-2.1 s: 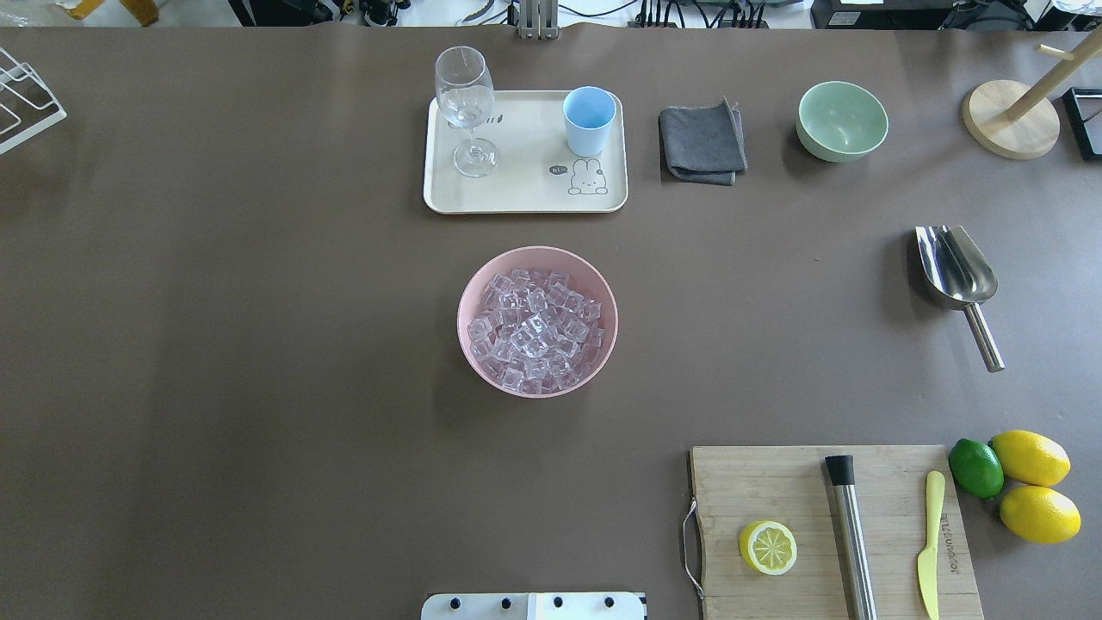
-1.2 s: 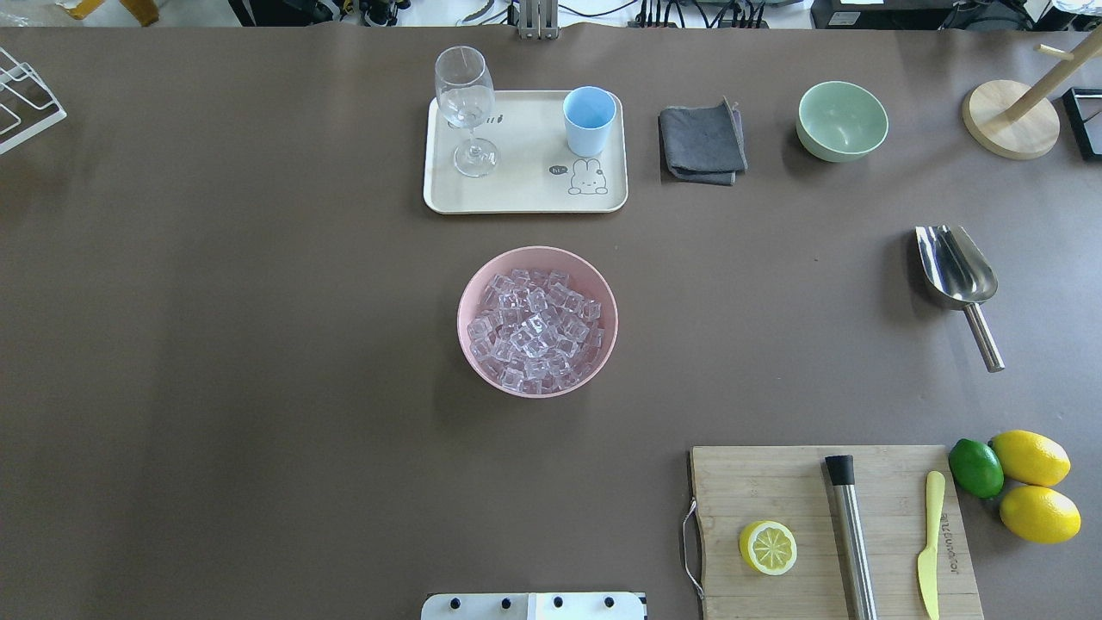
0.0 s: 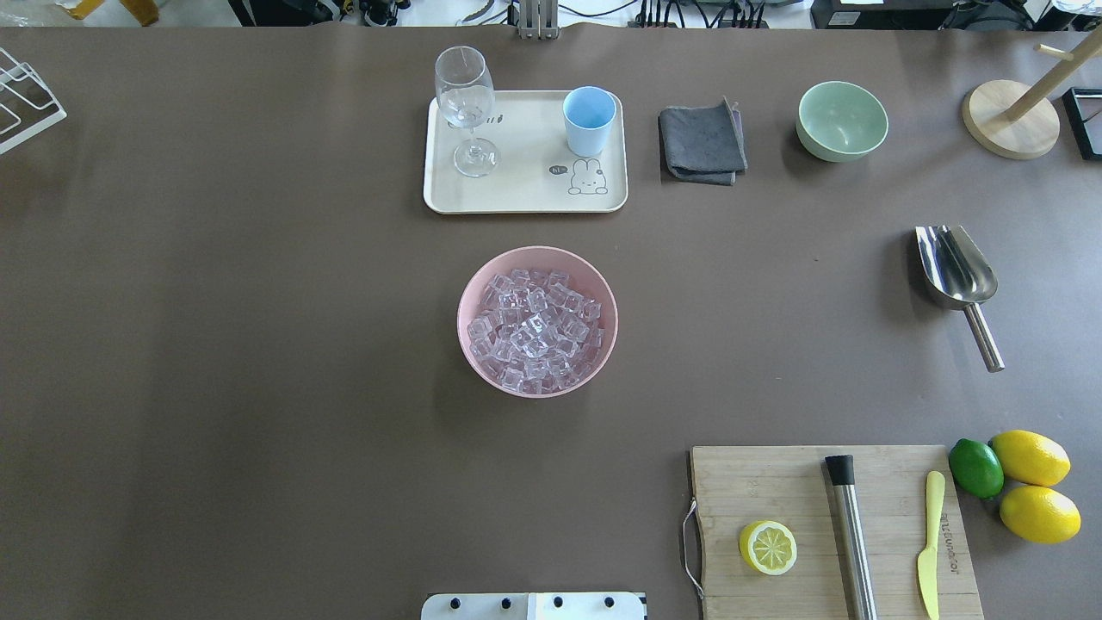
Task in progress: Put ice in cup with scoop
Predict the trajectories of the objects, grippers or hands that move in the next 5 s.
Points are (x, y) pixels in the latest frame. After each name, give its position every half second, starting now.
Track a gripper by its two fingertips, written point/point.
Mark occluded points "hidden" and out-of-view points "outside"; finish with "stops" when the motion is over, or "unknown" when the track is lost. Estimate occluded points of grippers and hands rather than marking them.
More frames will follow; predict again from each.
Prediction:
metal scoop: (961, 284) (961, 284) (961, 284) (961, 284) (961, 284) (961, 284) (959, 281) (957, 278) (938, 242) (917, 213) (888, 234)
robot's left gripper: outside outside outside (122, 281)/(141, 320) (259, 303)/(267, 350) (317, 316)/(317, 372) (366, 319)/(364, 382) (378, 303)/(378, 364) (391, 286)/(390, 347) (413, 283)/(412, 343) (428, 289)/(426, 349)
robot's right gripper: outside (1076, 309)/outside (1016, 319)/(1081, 317) (976, 333)/(1037, 326) (955, 345)/(1015, 338) (958, 347)/(979, 344) (964, 342)/(979, 340) (997, 304)/(1013, 299) (989, 266)/(1000, 255) (997, 263)/(1003, 247) (965, 267)/(966, 249)

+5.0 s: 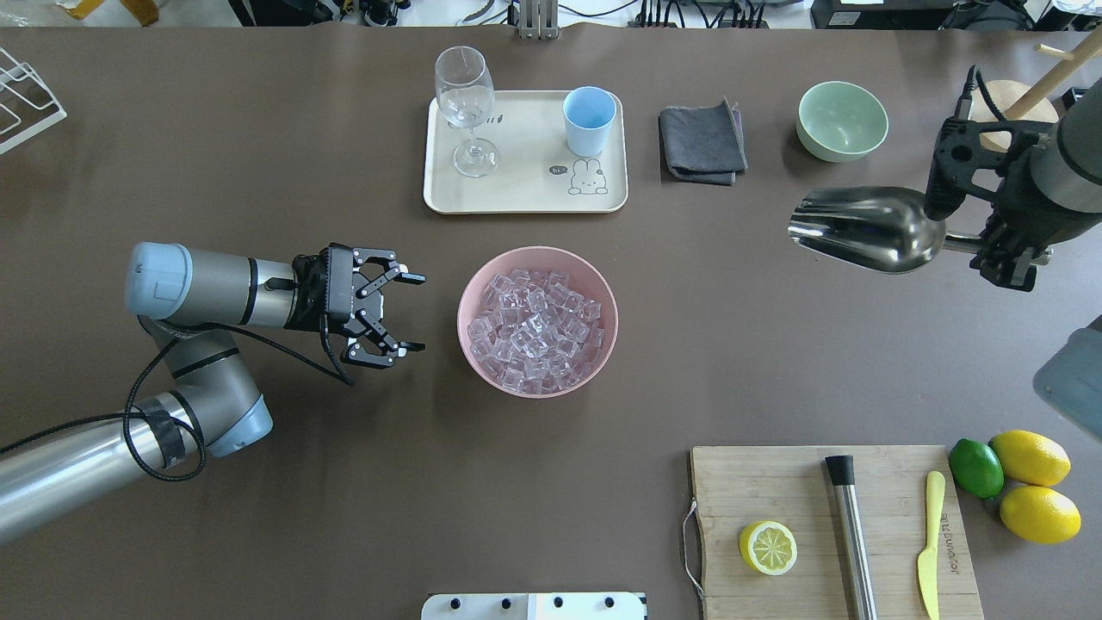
metal scoop: (890, 232) (842, 248) (769, 259) (731, 262) (693, 265) (676, 281) (656, 294) (638, 301) (624, 306) (610, 307) (597, 306)
robot's left gripper: (427, 288)/(425, 349) (441, 295)/(441, 355) (460, 311)/(460, 370) (472, 319)/(471, 379) (478, 321)/(478, 381) (478, 318)/(480, 376) stops
robot's right gripper: (966, 267)/(968, 249) (925, 274)/(924, 256) (858, 269)/(856, 252) (812, 247)/(811, 230) (774, 265)/(772, 248) (754, 293)/(752, 276) (738, 295)/(736, 278) (719, 304)/(718, 287) (701, 309)/(701, 293) (684, 311)/(685, 294) (669, 315)/(671, 299)

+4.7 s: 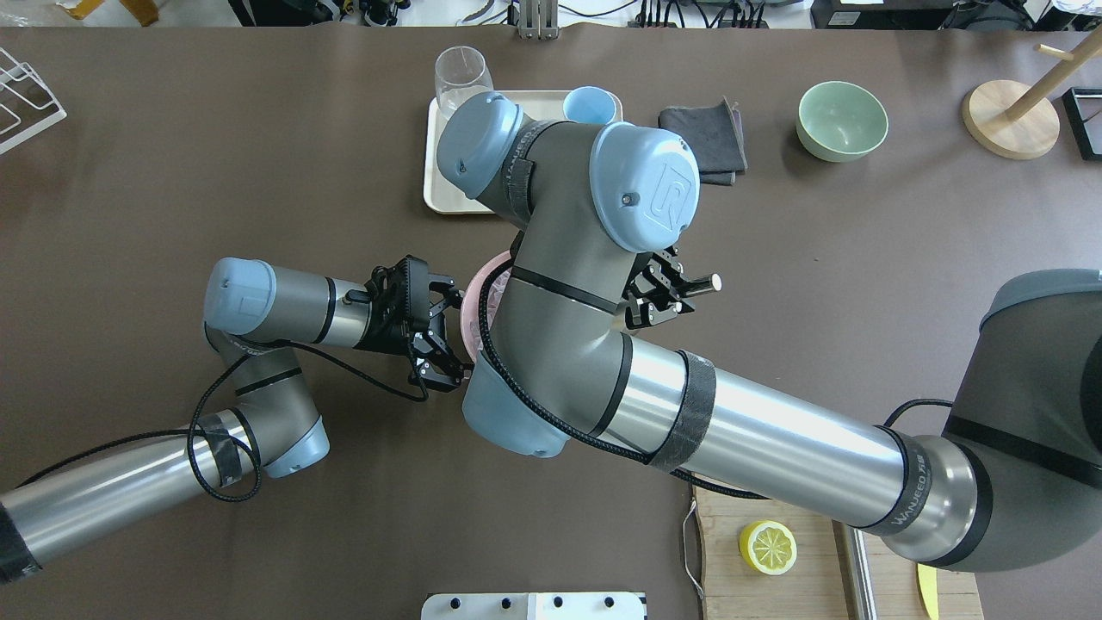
metal scoop: (603, 307) (593, 305) (589, 305) (586, 306) (580, 310) (575, 314) (571, 315) (569, 310) (566, 305) (562, 297) (557, 287)
robot's right gripper: (677, 312)/(678, 296) (668, 317)/(670, 301) (666, 322)/(670, 306) (667, 327)/(671, 312) (658, 338)/(663, 323) (643, 342)/(649, 327) (643, 344)/(649, 328) (643, 345)/(649, 330) (639, 344)/(646, 329) (629, 340)/(637, 326) (621, 333)/(630, 319)

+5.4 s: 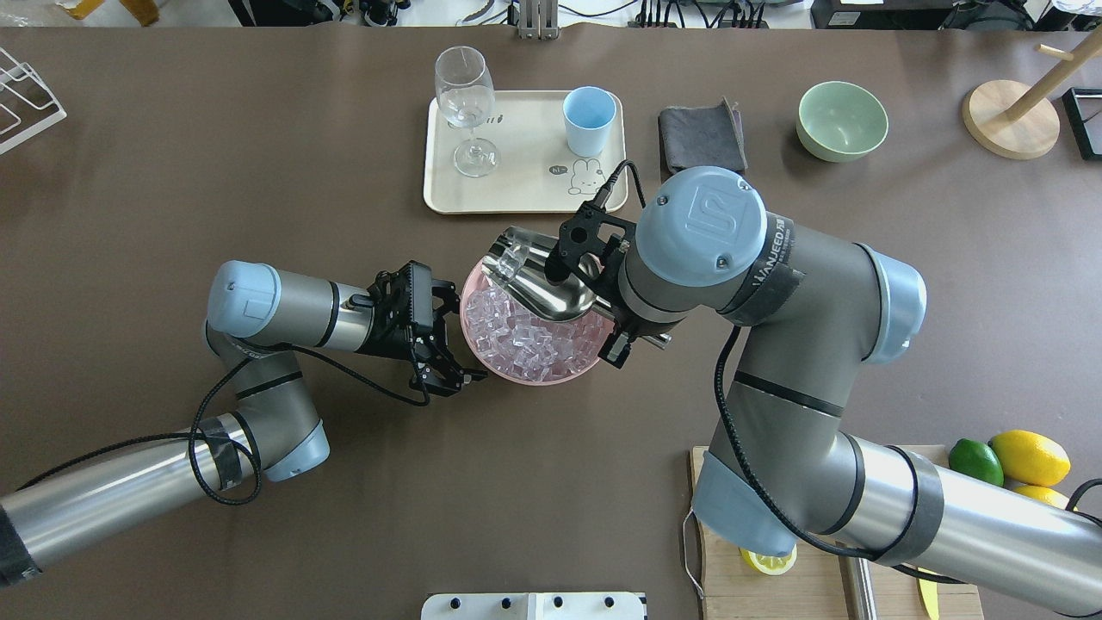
metal scoop: (556, 282) (581, 207) (608, 140) (653, 131) (677, 110) (655, 119) (649, 122) (643, 114) (642, 97) stops
robot's left gripper: (479, 319)/(482, 377) (474, 316)/(477, 373) (463, 308)/(465, 365) (450, 305)/(452, 363) (423, 290)/(427, 348) (396, 246)/(409, 301) (355, 220)/(381, 268) (250, 177)/(291, 221) (132, 180)/(182, 219) outside/(0, 241) outside
robot's right gripper: (622, 308)/(633, 295) (631, 242)/(644, 229) (654, 226)/(667, 214) (702, 195)/(715, 186) (708, 178)/(722, 172) (682, 186)/(696, 180) (685, 187)/(699, 180) (686, 165)/(701, 157) (674, 132)/(689, 124) stops

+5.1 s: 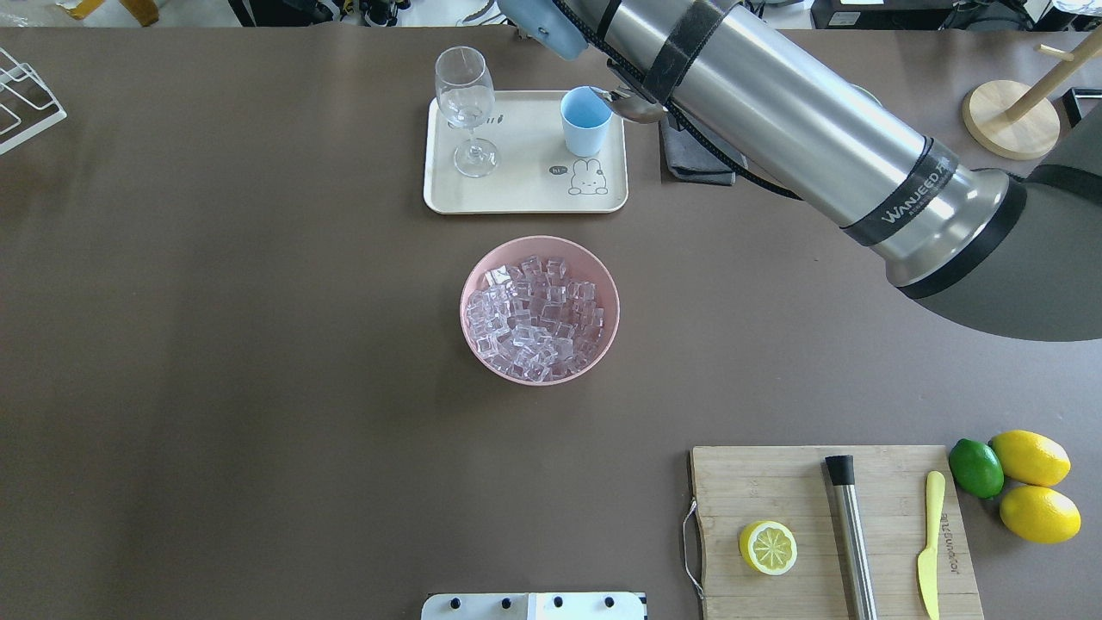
metal scoop: (644, 91) (714, 93) (783, 98) (851, 122) (864, 181) (862, 249) (858, 313) stops
robot's right gripper: (678, 131)/(694, 123) (732, 124)/(748, 116) (867, 175)/(886, 170) (930, 252)/(949, 250) (900, 325)/(918, 325) (865, 379)/(881, 379) (858, 384)/(874, 384) (839, 384)/(879, 383) (858, 320)/(928, 327) (1021, 231)/(1100, 225) outside

